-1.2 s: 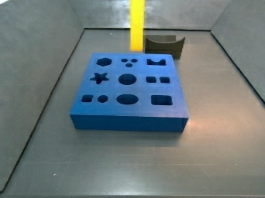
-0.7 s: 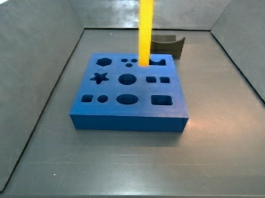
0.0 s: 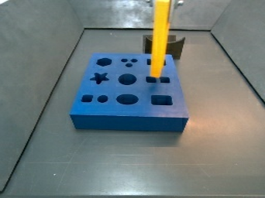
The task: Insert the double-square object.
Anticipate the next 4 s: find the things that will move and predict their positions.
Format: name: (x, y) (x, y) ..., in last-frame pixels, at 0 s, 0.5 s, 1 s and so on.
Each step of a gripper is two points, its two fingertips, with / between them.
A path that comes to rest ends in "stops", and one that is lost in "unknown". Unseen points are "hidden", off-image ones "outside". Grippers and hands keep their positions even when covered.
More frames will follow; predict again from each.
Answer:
yellow double-square peg: (160, 37) (168, 38) (168, 38) (167, 40) (167, 41) (165, 43) (163, 45) stops
gripper: (172, 21)/(152, 19) (180, 23)/(162, 20) (177, 25)/(162, 20) (175, 27)/(164, 21) (169, 31)/(165, 23) (166, 33)/(164, 25) (163, 37)/(162, 29) (163, 36)/(162, 29) (166, 42)/(164, 34)

